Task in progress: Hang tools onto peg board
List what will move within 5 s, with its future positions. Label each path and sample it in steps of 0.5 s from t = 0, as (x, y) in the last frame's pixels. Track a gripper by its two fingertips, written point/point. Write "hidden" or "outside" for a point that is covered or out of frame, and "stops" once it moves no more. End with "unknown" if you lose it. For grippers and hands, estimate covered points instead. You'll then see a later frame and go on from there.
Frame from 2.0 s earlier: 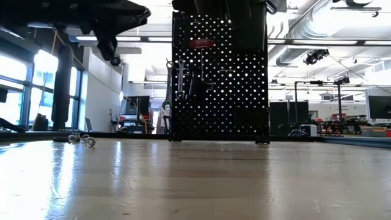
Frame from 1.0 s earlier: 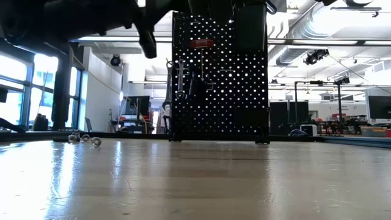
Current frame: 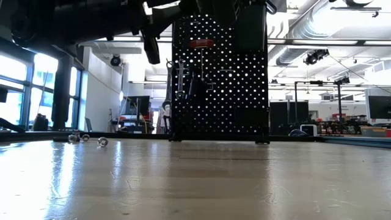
robot's left gripper: (193, 2)/outside (193, 2)/outside (171, 46)/(168, 32) (161, 65)/(158, 53) (160, 66)/(156, 55) (155, 86)/(151, 77) (152, 79)/(147, 72) (117, 106)/(112, 107) (97, 137)/(96, 137) (105, 144)/(107, 148) (102, 152)/(102, 154)
robot's right gripper: (181, 13)/(186, 8) (195, 14)/(200, 8) (222, 48)/(223, 43) (236, 90)/(237, 85) (243, 95)/(245, 92) (244, 99)/(246, 97) (243, 102)/(249, 98) (240, 99)/(244, 97) (240, 92)/(243, 91) (240, 89)/(243, 87) (242, 86)/(244, 84)

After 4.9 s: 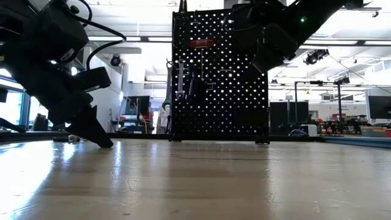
chrome socket: hidden hidden (150, 50) (161, 22) (164, 16) (167, 9) stops
robot's left gripper: (102, 152)/(102, 154) (125, 123)/(124, 122) (160, 51)/(159, 44) (172, 21)/(169, 12) (177, 10)/(174, 0) (178, 9)/outside (178, 9)/outside (178, 10)/(175, 1) (178, 10)/outside (179, 11)/(177, 2) (180, 13)/outside
robot's right gripper: (242, 86)/(244, 85) (244, 75)/(244, 73) (222, 42)/(221, 40) (184, 19)/(189, 15) (172, 11)/(176, 10) (170, 12)/(174, 12) (167, 13)/(171, 13) (153, 27)/(157, 24) (156, 27)/(159, 24) (159, 29)/(162, 27) (161, 30)/(164, 29)

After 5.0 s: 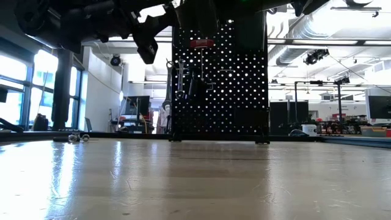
chrome socket: (169, 9) (173, 7) (161, 86) (173, 146) (204, 151) (234, 150) (272, 150) (300, 150) hidden hidden hidden
robot's left gripper: (180, 13)/outside (181, 13)/outside (183, 24)/(176, 0) (161, 86)/(154, 68) (146, 103)/(136, 96) (156, 122)/(146, 115) (158, 119)/(148, 112) (160, 119)/(150, 113) (161, 119)/(152, 112) (164, 117)/(156, 110) (178, 105)/(172, 97)
robot's right gripper: (161, 30)/(164, 29) (168, 23)/(171, 21) (176, 28)/(176, 28) (193, 64)/(194, 64) (216, 120)/(210, 114) (230, 174)/(220, 165) (226, 169)/(225, 168) (271, 132)/(265, 127) (352, 175)/(335, 166) outside outside

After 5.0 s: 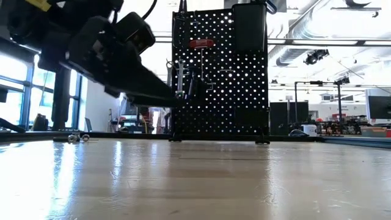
chrome socket: hidden hidden hidden hidden hidden hidden hidden (324, 89) (259, 84) (246, 92) hidden
robot's left gripper: (178, 105)/(172, 97) (190, 98)/(186, 89) (188, 102)/(183, 92) (188, 102)/(183, 92) (189, 99)/(184, 89) (189, 97)/(184, 86) (193, 93)/(189, 81) (193, 94)/(189, 84) (193, 97)/(190, 88) (188, 109)/(184, 103) (177, 126)/(175, 124)
robot's right gripper: outside outside outside outside outside outside outside (327, 97)/(328, 95) (259, 91)/(262, 88) (247, 102)/(249, 101) (245, 105)/(250, 104)

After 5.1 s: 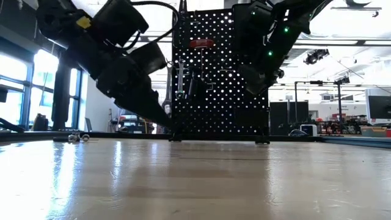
chrome socket: (73, 139) (73, 139) (73, 139) (73, 139) (73, 139) (73, 139) (64, 139) (51, 139) (44, 139) stops
robot's left gripper: (173, 127)/(171, 125) (170, 105)/(167, 102) (144, 97)/(140, 95) (105, 83)/(105, 83) (89, 102)/(93, 103) (75, 127)/(82, 129) (66, 132)/(73, 135) (68, 133)/(75, 136) (60, 124)/(66, 127) (44, 125)/(52, 129) (35, 136)/(45, 139)
robot's right gripper: (244, 106)/(250, 103) (241, 103)/(247, 101) (239, 99)/(244, 97) (239, 93)/(243, 92) (247, 86)/(249, 86) (251, 80)/(252, 81) stops

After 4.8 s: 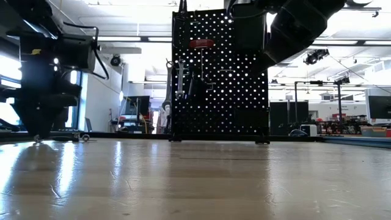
chrome socket: (38, 139) (46, 139) (51, 139) hidden hidden (200, 1) hidden hidden hidden hidden hidden
robot's left gripper: (33, 133)/(43, 137) (35, 143)/(42, 145) (52, 141)/(53, 142) (123, 105)/(124, 103) (174, 29)/(174, 25) (201, 1)/outside outside outside outside outside (226, 8)/outside
robot's right gripper: (252, 79)/(252, 79) (251, 79)/(251, 79) (250, 78)/(251, 78) (247, 75)/(247, 74) (217, 31)/(219, 30) (209, 3)/outside (208, 3)/outside (213, 4)/outside (213, 3)/outside (213, 2)/outside (219, 13)/(220, 11)

